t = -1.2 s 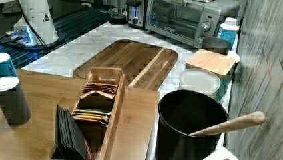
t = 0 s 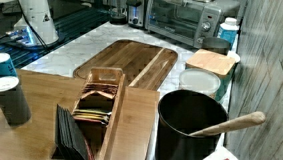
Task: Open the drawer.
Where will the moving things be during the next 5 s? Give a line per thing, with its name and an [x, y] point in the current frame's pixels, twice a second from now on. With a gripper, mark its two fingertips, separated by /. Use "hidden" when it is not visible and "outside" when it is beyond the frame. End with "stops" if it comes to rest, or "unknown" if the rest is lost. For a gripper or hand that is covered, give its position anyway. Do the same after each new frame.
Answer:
black robot gripper: outside [136, 21]/[146, 13] [117, 40]/[128, 31] [105, 55]/[117, 46] [99, 67]/[112, 58] [93, 78]/[107, 70] [87, 83]/[104, 76] [86, 86]/[105, 78] [88, 87]/[108, 79] [90, 88]/[109, 81] [90, 87]/[109, 80]

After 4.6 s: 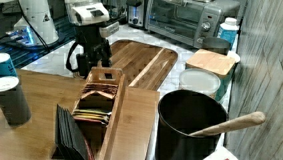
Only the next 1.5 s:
wooden drawer: hidden [76, 107] [86, 91] [94, 79]
black robot gripper: [90, 89]/[109, 81] [92, 84]/[110, 77] [103, 70]/[119, 64] [111, 59]/[126, 53]

